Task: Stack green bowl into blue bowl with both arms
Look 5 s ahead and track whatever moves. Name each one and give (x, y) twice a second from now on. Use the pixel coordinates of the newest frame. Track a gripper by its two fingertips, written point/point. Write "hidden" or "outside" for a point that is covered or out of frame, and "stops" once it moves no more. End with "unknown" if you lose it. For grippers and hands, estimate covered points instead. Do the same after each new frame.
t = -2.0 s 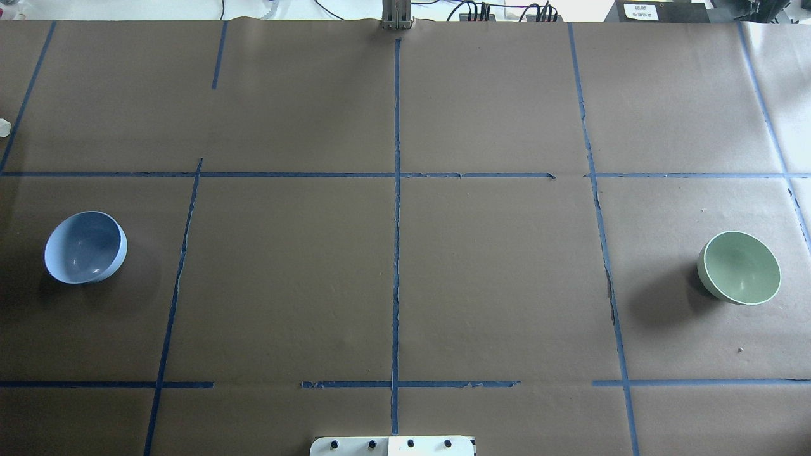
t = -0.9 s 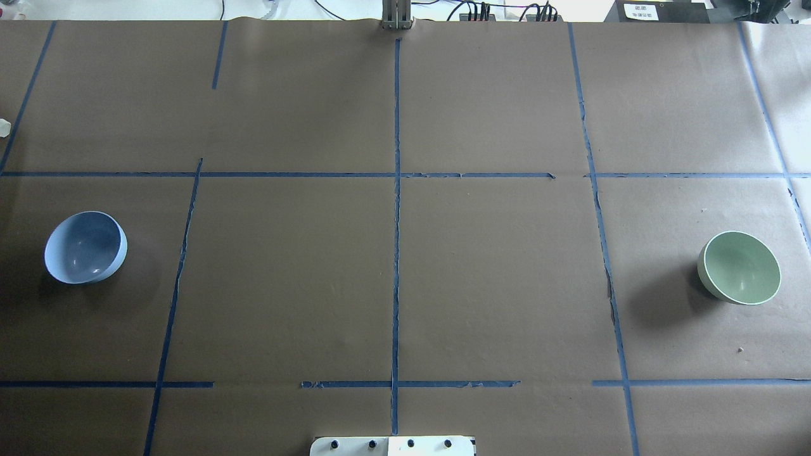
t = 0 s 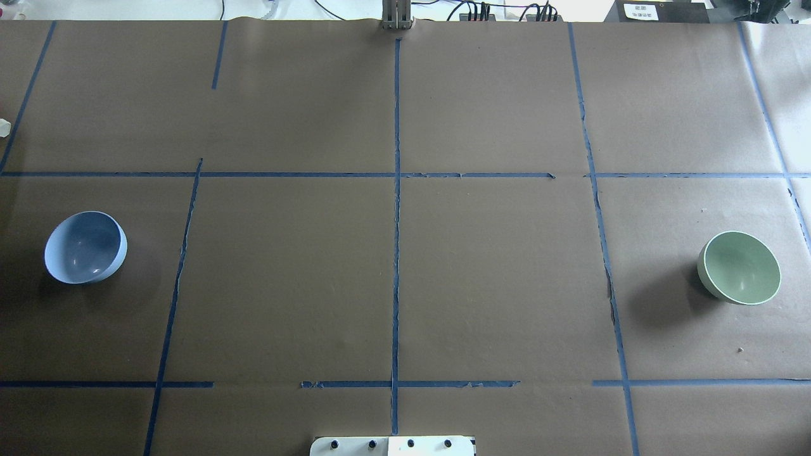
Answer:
blue bowl: (86, 247) (86, 247) (86, 247) (142, 240) (273, 224) (357, 221) (379, 235) (398, 247) stops
robot's left gripper: outside outside/(28, 254) (6, 266)/(53, 264) (61, 266)/(91, 264) (231, 239)/(233, 238) (342, 244)/(345, 243) (358, 259)/(361, 258) (361, 263)/(370, 261) (337, 243)/(380, 228) (320, 220)/(365, 201) (321, 219)/(365, 201)
robot's right gripper: outside outside outside outside outside outside outside outside (796, 224)/outside (754, 245)/(796, 242) (761, 266)/(799, 262)

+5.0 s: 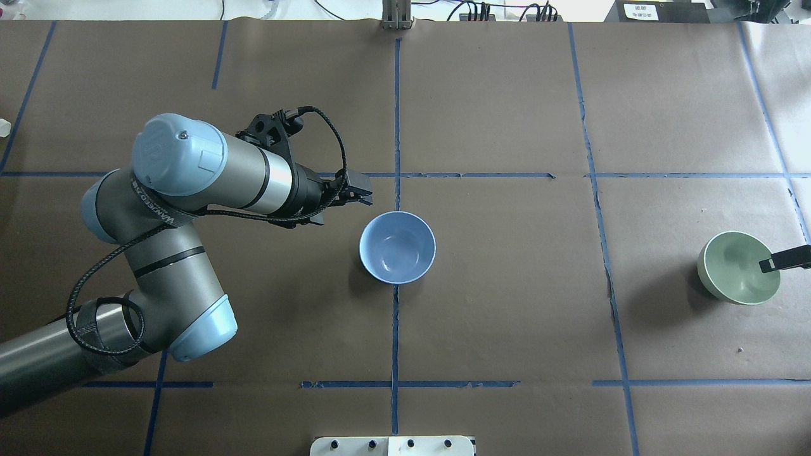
green bowl: (739, 267) (724, 268) (657, 250) (490, 213) (412, 220) (407, 232) (403, 244) stops
robot's left gripper: (321, 219)/(365, 201) (321, 219)/(366, 200) (321, 217)/(366, 198) (310, 176)/(354, 150) (301, 147)/(344, 114) (301, 147)/(344, 112) (295, 151)/(337, 117) (251, 169)/(294, 144) (111, 174)/(158, 172) outside outside
robot's right gripper: (761, 266)/(799, 262) (730, 267)/(757, 266) (646, 240)/(648, 240) (494, 223)/(496, 224) (435, 238)/(438, 239) (418, 250)/(422, 251) (422, 221)/(460, 238) (570, 187)/(613, 206) (749, 196)/(793, 197) outside outside

